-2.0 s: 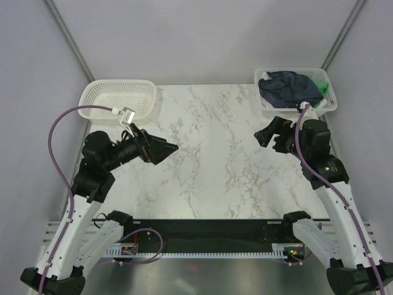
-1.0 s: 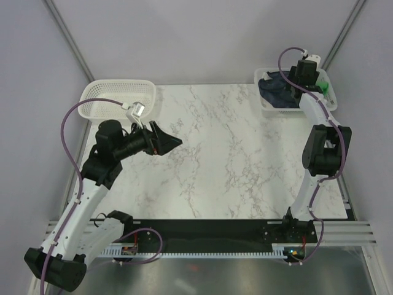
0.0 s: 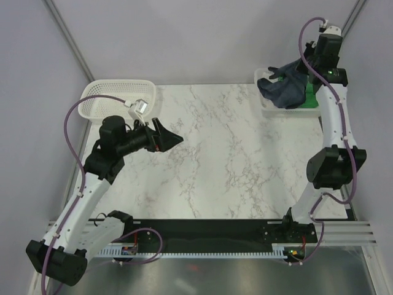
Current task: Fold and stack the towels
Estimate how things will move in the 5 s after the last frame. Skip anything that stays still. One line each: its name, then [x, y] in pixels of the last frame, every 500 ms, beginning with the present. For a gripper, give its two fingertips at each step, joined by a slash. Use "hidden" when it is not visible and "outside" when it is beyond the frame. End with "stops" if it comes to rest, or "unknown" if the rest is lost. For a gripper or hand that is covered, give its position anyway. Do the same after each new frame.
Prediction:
dark blue towel: [285, 87] [237, 122] [227, 143] [217, 163] [215, 168] [215, 168] [215, 168] [215, 168] [215, 168] [215, 168] [215, 164]
robot's left gripper: [169, 137]/[182, 138] [167, 124]/[181, 125] [167, 149]/[181, 145] [186, 158]/[198, 156] [194, 165]/[206, 164] [192, 165]/[204, 168] [200, 162]/[205, 171] [201, 167]/[202, 177] [200, 169]/[201, 178] [200, 171]/[200, 171] [199, 153]/[199, 153]
robot's right gripper: [300, 63]/[300, 63] [243, 92]/[243, 92] [238, 151]/[246, 153] [249, 143]/[258, 145] [248, 157]/[255, 157] [247, 157]/[252, 157] [246, 156]/[246, 156] [246, 156]/[246, 156] [246, 156]/[246, 156] [246, 156]/[246, 156] [247, 144]/[247, 144]

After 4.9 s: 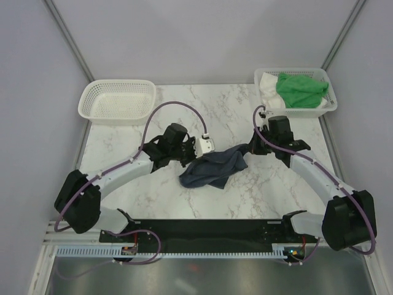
dark blue towel: [214, 167] [220, 150] [219, 141] [222, 99] [224, 62] [230, 124] [225, 146] [213, 149] [212, 142] [212, 134] [212, 139]
robot's left gripper: [199, 157]/[199, 157] [182, 114]/[182, 114] [172, 111]/[172, 111] [177, 43]/[177, 43] [153, 54]/[153, 54] [143, 99]/[143, 99] [156, 78]/[156, 78] [165, 83]/[165, 83] [171, 72]/[171, 72] [173, 56]/[173, 56] [179, 82]/[179, 82]
robot's right gripper: [246, 149]/[246, 149] [267, 103]/[267, 103] [277, 98]/[277, 98] [263, 24]/[263, 24] [295, 31]/[295, 31] [310, 83]/[310, 83] [284, 64]/[284, 64] [246, 81]/[246, 81] [243, 73]/[243, 73] [239, 55]/[239, 55] [239, 79]/[239, 79]

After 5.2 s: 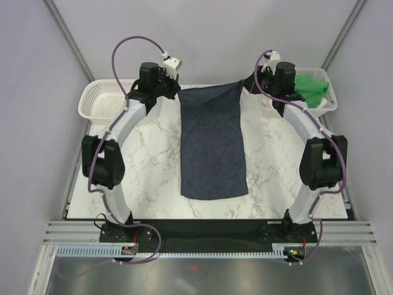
dark blue towel: [212, 144] [214, 156] [214, 162] stops
robot's left gripper: [181, 88]/[181, 88] [183, 122]/[183, 122] [183, 156]/[183, 156] [183, 174]/[183, 174] [176, 178]/[186, 182] [176, 155]/[187, 157] [171, 181]/[181, 182] [180, 186]/[188, 185] [184, 188]/[190, 188] [179, 189]/[186, 189] [181, 191]/[185, 190]
robot's right gripper: [242, 83]/[242, 83] [254, 120]/[254, 120] [256, 158]/[256, 158] [254, 174]/[255, 174] [255, 174]/[260, 177] [254, 162]/[257, 164] [250, 183]/[253, 184] [252, 186]/[256, 188] [251, 188]/[254, 190] stops

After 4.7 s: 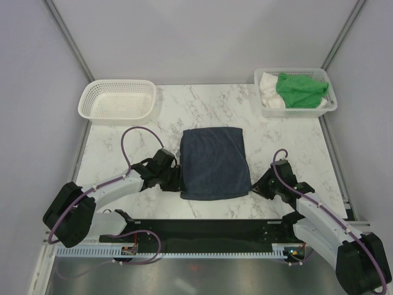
robot's left gripper: [178, 190]/[185, 189] [182, 190]/[184, 190] [183, 189]/[183, 189] [182, 188]/[182, 188] [181, 187]/[181, 187] [174, 197]/[179, 197] [170, 146]/[179, 145] [178, 136]/[185, 134] [180, 137]/[187, 135] [184, 136]/[186, 136] [181, 133]/[181, 133]
robot's right gripper: [250, 188]/[253, 190] [250, 188]/[252, 189] [251, 187]/[251, 187] [249, 184]/[249, 184] [248, 184]/[248, 184] [249, 193]/[252, 196] [242, 150]/[250, 154] [236, 134]/[242, 136] [237, 134]/[242, 136] [238, 134]/[239, 134] [242, 132]/[242, 132]

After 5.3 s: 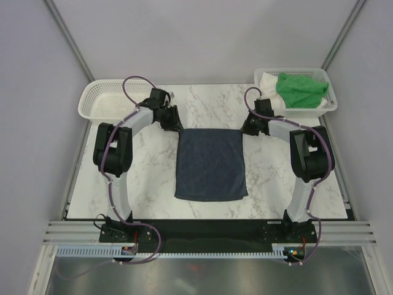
dark blue towel: [211, 165] [211, 165] [211, 164] [211, 162] [211, 161] [213, 150] [217, 110] [222, 108] [224, 132] [221, 140] [223, 149]
robot's left gripper: [178, 130]/[183, 129] [177, 131]/[184, 130] [181, 131]/[181, 131] [180, 128]/[183, 127] [179, 126]/[184, 125] [182, 128]/[182, 128] [175, 79]/[175, 79] [174, 87]/[174, 87] [174, 102]/[174, 102] [174, 127]/[174, 127] [181, 116]/[181, 116]
robot's right gripper: [241, 131]/[241, 131] [240, 131]/[240, 131] [240, 129]/[240, 129] [239, 127]/[239, 127] [238, 128]/[238, 128] [239, 124]/[239, 124] [260, 75]/[260, 75] [274, 80]/[274, 80] [273, 97]/[273, 97] [273, 123]/[273, 123] [262, 109]/[262, 109]

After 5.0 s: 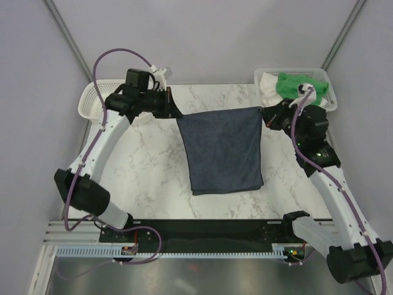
dark blue towel: [223, 150] [218, 150] [218, 148] [219, 157] [220, 162] stops
robot's left gripper: [182, 116]/[182, 116] [186, 118]/[186, 118] [183, 123]/[183, 123] [187, 139]/[187, 139] [188, 156]/[189, 156] [183, 163]/[188, 165] [184, 161]/[189, 162] [191, 171]/[194, 172] [188, 169]/[191, 170] [190, 179]/[193, 179] [189, 164]/[195, 164]
robot's right gripper: [260, 109]/[260, 109] [242, 120]/[242, 120] [247, 111]/[247, 111] [254, 131]/[254, 131] [256, 151]/[256, 151] [255, 169]/[258, 171] [260, 161]/[265, 164] [256, 173]/[258, 174] [256, 162]/[259, 163] [246, 177]/[248, 178] [247, 159]/[252, 161]

